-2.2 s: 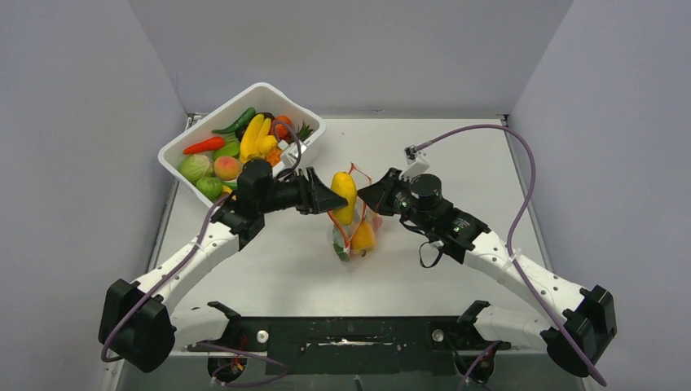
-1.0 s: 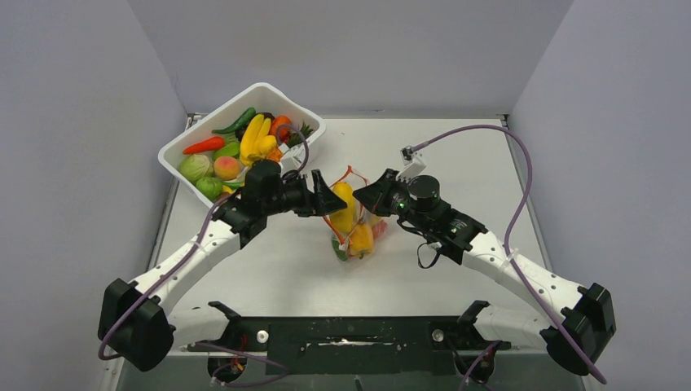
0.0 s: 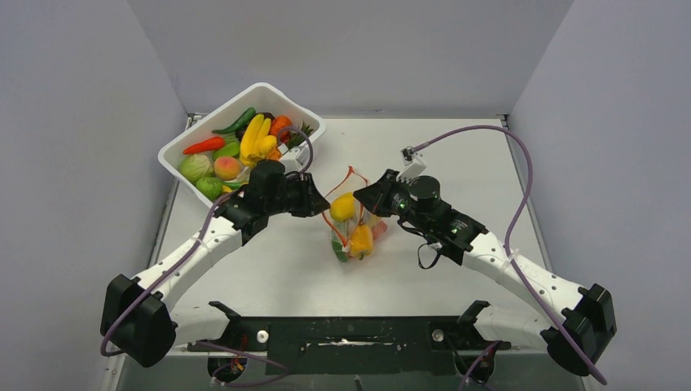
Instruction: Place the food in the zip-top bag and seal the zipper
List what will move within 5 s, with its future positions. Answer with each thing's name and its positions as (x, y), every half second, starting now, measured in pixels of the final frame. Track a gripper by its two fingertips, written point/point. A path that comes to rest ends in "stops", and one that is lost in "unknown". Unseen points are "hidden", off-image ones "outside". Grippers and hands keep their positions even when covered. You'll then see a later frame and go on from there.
yellow mango: (344, 208) (352, 197) (367, 202) (372, 208) stops
orange-yellow bell pepper: (361, 240) (351, 227) (355, 224) (373, 225) (373, 227) (373, 228) (373, 228) (375, 229) stops
small green cucumber: (339, 247) (333, 232) (359, 240) (359, 233) stops
watermelon slice: (374, 228) hidden (352, 240) hidden hidden hidden hidden hidden hidden hidden hidden
robot's left gripper: (325, 204)/(329, 204) (333, 183)/(334, 184) (341, 186)/(343, 186) (336, 186)/(341, 186) (310, 162)/(327, 164) (252, 148)/(272, 147) (230, 150)/(255, 148) (237, 158)/(261, 156) (243, 157)/(265, 154) (250, 159)/(256, 158) (243, 144)/(248, 144)
robot's right gripper: (355, 193)/(357, 194) (370, 186)/(372, 186) (385, 186)/(387, 187) (377, 190)/(379, 190) (374, 191)/(376, 191) (375, 191)/(377, 191) (376, 189)/(378, 189) stops

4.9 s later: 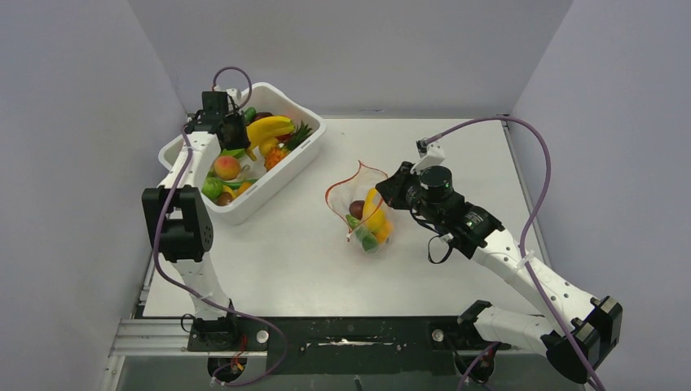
yellow banana bunch: (265, 132) (263, 134) (259, 135) (258, 137) (260, 140) (260, 142) (256, 138) (255, 127) (296, 151) (330, 163) (334, 178)
robot's left gripper: (244, 145)/(249, 144) (241, 150)/(245, 149) (233, 142)/(236, 141) (232, 157)/(236, 157) (236, 168)/(249, 166) (246, 173)/(256, 170) (238, 164)/(241, 163) (235, 152)/(239, 151) (287, 173)/(290, 173) (326, 184)/(328, 183) (339, 211)/(340, 210)

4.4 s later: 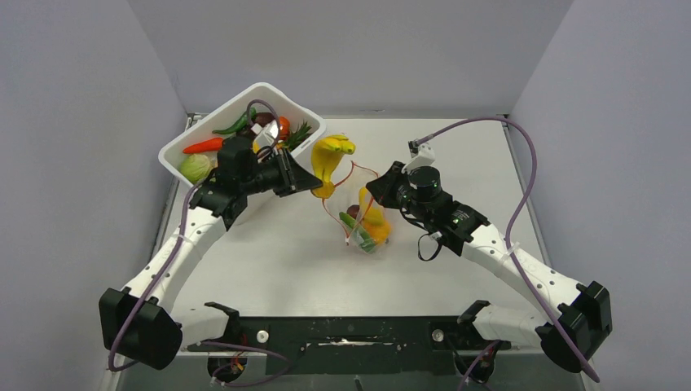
clear zip-top bag with red zipper: (358, 210) (358, 210) (357, 210) (353, 210) (345, 208) (346, 209) (347, 210) (349, 211) (344, 201) (338, 190) (340, 188)
yellow mango: (370, 208) (369, 209) (367, 209) (363, 209) (352, 207) (352, 210) (352, 212) (352, 215) (344, 206) (335, 196) (339, 192)
yellow banana bunch: (329, 161) (333, 176) (337, 191) (339, 201) (334, 197) (334, 197) (333, 198) (333, 199) (336, 191) (340, 181) (344, 179)
orange-yellow bell pepper: (378, 230) (378, 227) (377, 225) (372, 223) (359, 223) (359, 226) (358, 228) (357, 230) (346, 219) (334, 207) (339, 205)
small green cucumber: (358, 231) (359, 231) (359, 231) (355, 230) (341, 229) (341, 231) (340, 232) (340, 234) (333, 225) (324, 214) (331, 214)
dark purple round fruit: (355, 213) (354, 212) (353, 210) (348, 208) (337, 204) hidden hidden hidden hidden hidden hidden
robot's left gripper: (319, 182)/(321, 181) (339, 209)/(340, 208) (333, 219)/(335, 218) (323, 221)/(326, 220) (310, 210)/(314, 210) (299, 207)/(316, 206) (295, 190)/(310, 194) (308, 180)/(323, 190) (316, 185)/(318, 186) (324, 169)/(326, 170) (335, 173)/(336, 173)
robot's right gripper: (368, 185)/(370, 186) (367, 184)/(369, 184) (365, 181)/(367, 181) (360, 184)/(362, 184) (358, 185)/(360, 186) (355, 186)/(357, 186) (358, 184)/(359, 185) (357, 185)/(359, 185) (359, 183)/(361, 184) (370, 166)/(372, 166) (372, 168)/(374, 168)

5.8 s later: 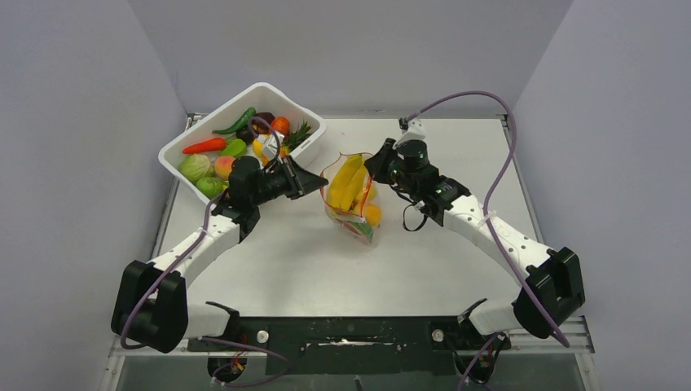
clear zip-top bag with red zipper: (352, 198) (330, 194) (331, 193) (333, 193) (336, 195) (338, 198) (339, 197) (339, 197) (337, 196) (338, 201) (339, 214)
yellow mango: (365, 194) (334, 194) (335, 192) (336, 192) (339, 196) (341, 199) (341, 197) (341, 197) (339, 196) (340, 198) hidden
yellow banana bunch: (348, 184) (331, 184) (331, 184) (331, 185) (331, 187) (332, 188) (334, 187) (334, 187) (332, 186) (331, 191) (328, 207)
small green cucumber: (362, 228) (323, 224) (325, 224) (329, 223) (338, 222) (347, 221) (349, 221) (349, 221) (347, 221) (349, 225) (356, 230)
watermelon slice: (350, 225) (313, 224) (316, 222) (320, 221) (329, 225) (338, 228) (338, 227) (338, 227) (336, 226) (339, 231) (351, 237)
robot's left gripper: (327, 180)/(328, 180) (335, 174)/(335, 174) (333, 181)/(334, 181) (339, 178)/(340, 178) (333, 180)/(335, 180) (327, 174)/(328, 173) (326, 172)/(327, 172) (326, 173)/(327, 172) (325, 172)/(326, 172) (312, 168)/(324, 176) (324, 178)/(331, 209)
robot's right gripper: (366, 163)/(368, 164) (347, 175)/(350, 175) (345, 175)/(347, 175) (347, 175)/(348, 175) (347, 180)/(359, 178) (346, 210)/(364, 203) (361, 214)/(376, 208) (368, 218)/(380, 213) (362, 205)/(365, 203) (363, 210)/(366, 206) (353, 219)/(355, 215)

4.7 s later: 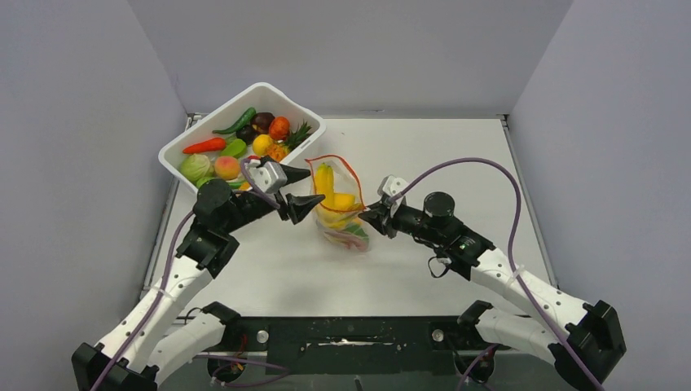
clear zip-top bag with red zipper: (340, 206) (338, 219) (336, 224) (335, 226) (333, 228) (333, 228) (335, 231) (338, 235) (335, 237) stops
yellow banana bunch: (331, 195) (326, 215) (326, 222) (324, 228) (323, 230) (324, 230) (325, 232) (326, 235) (326, 238) (322, 238) (321, 238)
watermelon slice: (345, 238) (354, 237) (356, 237) (358, 237) (358, 237) (357, 237) (360, 239) stops
robot's left gripper: (311, 171)/(324, 193) (331, 185)/(334, 217) (345, 197)/(344, 230) (348, 203)/(349, 221) (347, 199)/(348, 225) (347, 198)/(348, 224) (342, 211)/(342, 214) (343, 212)/(343, 215) (342, 203)/(345, 221) (349, 205)/(350, 220) (351, 206)/(352, 218)
robot's right gripper: (359, 213)/(362, 209) (351, 219)/(352, 214) (347, 217)/(348, 212) (348, 219)/(349, 214) (348, 221)/(349, 217) (347, 221)/(348, 217) (350, 221)/(353, 209) (350, 220)/(355, 207) (348, 218)/(349, 216) stops

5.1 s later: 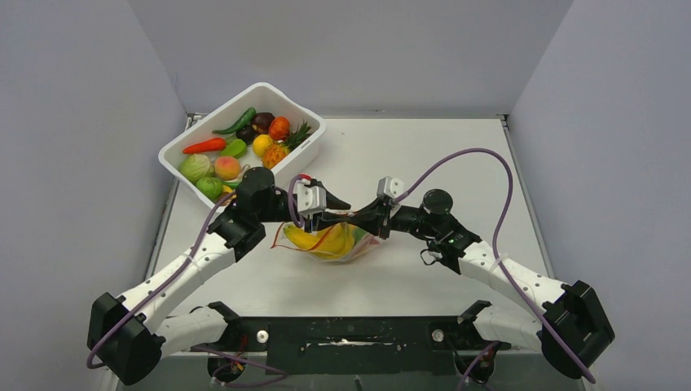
clear zip-top bag with red zipper: (333, 235) (331, 235) (330, 234) (334, 237) (341, 237) (340, 238) (336, 239) (336, 239) (344, 238) (350, 233) (355, 231)
yellow banana bunch: (321, 238) (320, 237) (320, 236) (322, 239) (326, 238) (324, 239) (321, 239) (322, 240) (329, 236) (337, 231) (345, 229)
robot's left gripper: (351, 207)/(352, 217) (353, 210)/(353, 213) (353, 208)/(353, 212) (348, 209)/(348, 213) (345, 209)/(346, 213) (341, 208)/(341, 211) (341, 209)/(342, 212) (340, 212)/(340, 216) (339, 211)/(340, 214) (335, 211)/(336, 215) (331, 209)/(331, 212)
robot's right gripper: (346, 219)/(347, 216) (347, 217)/(347, 215) (344, 215)/(346, 209) (348, 216)/(349, 213) (353, 216)/(354, 214) (353, 218)/(358, 202) (342, 213)/(343, 208) (346, 214)/(347, 212) (360, 211)/(361, 208) (370, 206)/(372, 204) (384, 202)/(385, 200)

